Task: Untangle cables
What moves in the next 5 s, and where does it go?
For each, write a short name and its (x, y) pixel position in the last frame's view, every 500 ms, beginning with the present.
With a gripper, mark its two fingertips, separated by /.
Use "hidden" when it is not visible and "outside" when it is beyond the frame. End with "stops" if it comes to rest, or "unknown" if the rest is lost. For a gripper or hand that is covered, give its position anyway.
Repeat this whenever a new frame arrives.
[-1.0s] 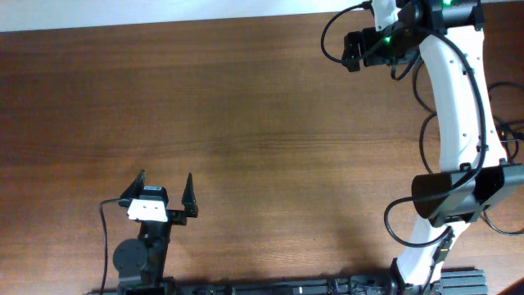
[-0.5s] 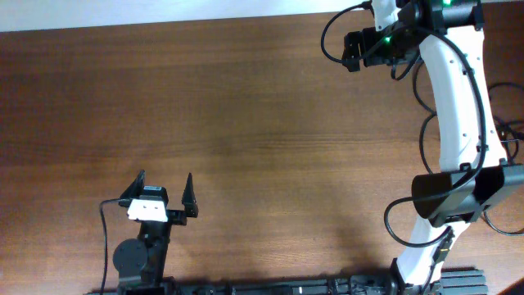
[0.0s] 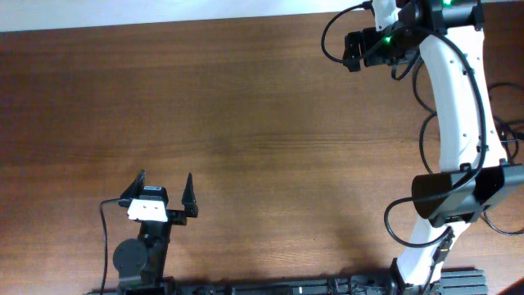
robot's right gripper: (344, 61)/(385, 56) (362, 49)/(411, 41) (354, 56)/(402, 44) (355, 99)/(398, 90) (358, 142)/(401, 131) (356, 159)/(396, 150) (356, 166)/(396, 157) stops

